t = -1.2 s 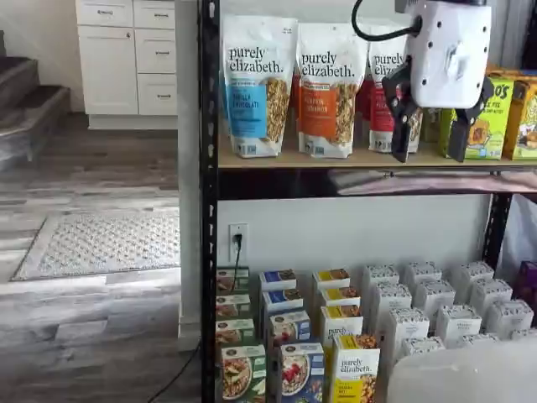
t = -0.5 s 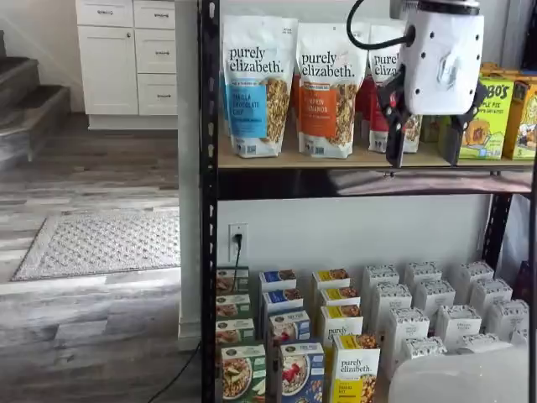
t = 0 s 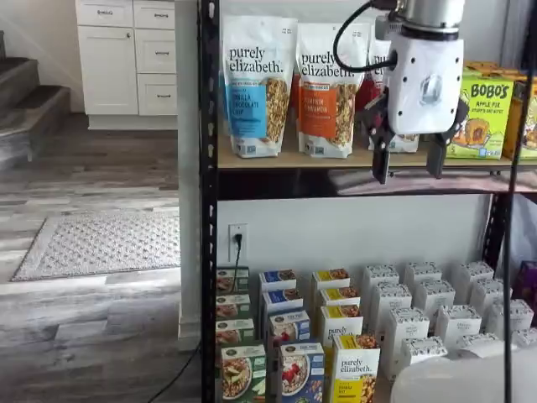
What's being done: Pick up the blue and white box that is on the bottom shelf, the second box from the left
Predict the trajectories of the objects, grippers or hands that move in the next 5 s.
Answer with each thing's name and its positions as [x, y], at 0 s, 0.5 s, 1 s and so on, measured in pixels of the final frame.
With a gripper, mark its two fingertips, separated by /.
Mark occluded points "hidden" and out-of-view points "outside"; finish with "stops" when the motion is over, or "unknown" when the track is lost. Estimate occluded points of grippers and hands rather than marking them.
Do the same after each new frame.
white gripper with black fingers: [383, 183]/[437, 177] [370, 210]/[422, 204] [358, 240]/[408, 236] [346, 271]/[393, 266] [336, 293]/[381, 288] [326, 314]/[370, 310] [317, 327]/[358, 322] [308, 332]/[347, 328] [302, 337]/[340, 333] [299, 344]/[335, 340] [296, 352]/[331, 348]

